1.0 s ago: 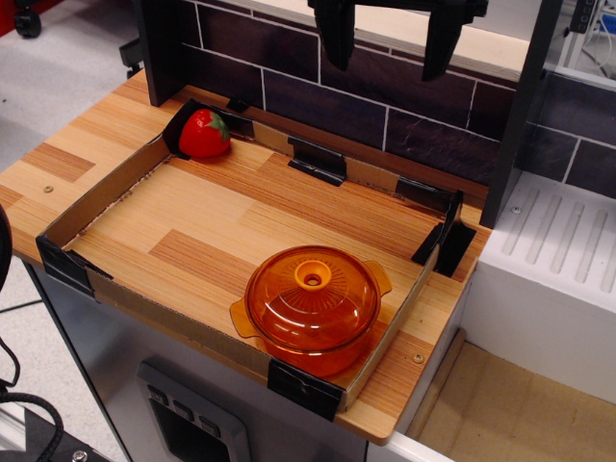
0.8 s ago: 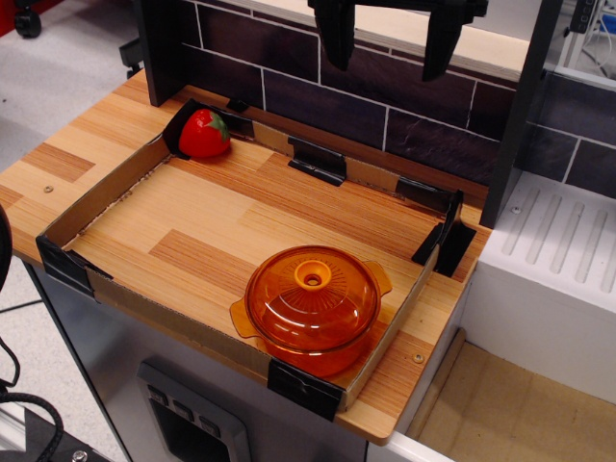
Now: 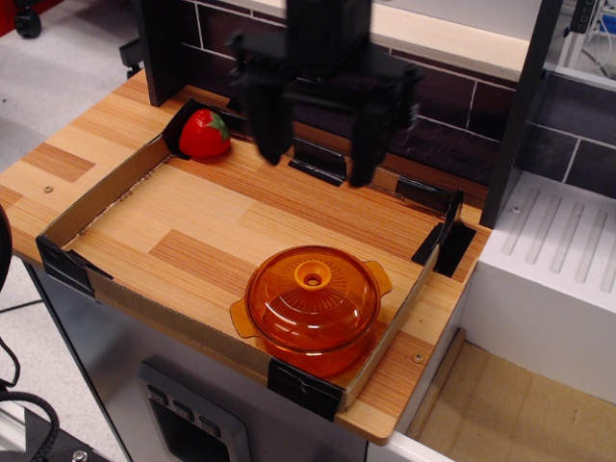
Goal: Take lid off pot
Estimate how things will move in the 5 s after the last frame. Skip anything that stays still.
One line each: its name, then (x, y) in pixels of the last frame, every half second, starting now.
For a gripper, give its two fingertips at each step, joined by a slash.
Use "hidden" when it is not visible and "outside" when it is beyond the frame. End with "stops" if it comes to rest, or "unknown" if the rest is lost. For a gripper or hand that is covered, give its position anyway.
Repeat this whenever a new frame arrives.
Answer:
orange transparent lid: (313, 297) (313, 297) (313, 297) (313, 297) (313, 297) (316, 269) (315, 218) (265, 162) (225, 187) (227, 200) (228, 214)
black robot gripper: (273, 164)/(359, 186) (256, 207)/(337, 232) (258, 246)/(336, 274) (274, 266)/(347, 294) (284, 279)/(342, 303) (289, 254)/(330, 266) (285, 200)/(326, 208) (237, 146)/(277, 149) (203, 172)/(236, 178) (195, 176)/(245, 183) (188, 180)/(255, 189)

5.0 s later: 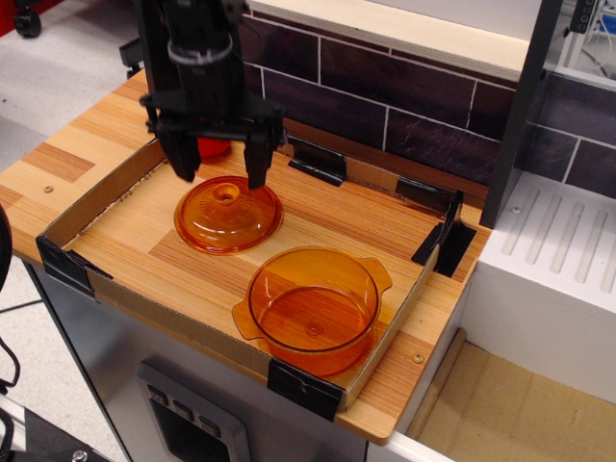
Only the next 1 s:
black robot gripper: (188, 180)/(255, 189) (195, 150)/(266, 158) (196, 143)/(269, 152)

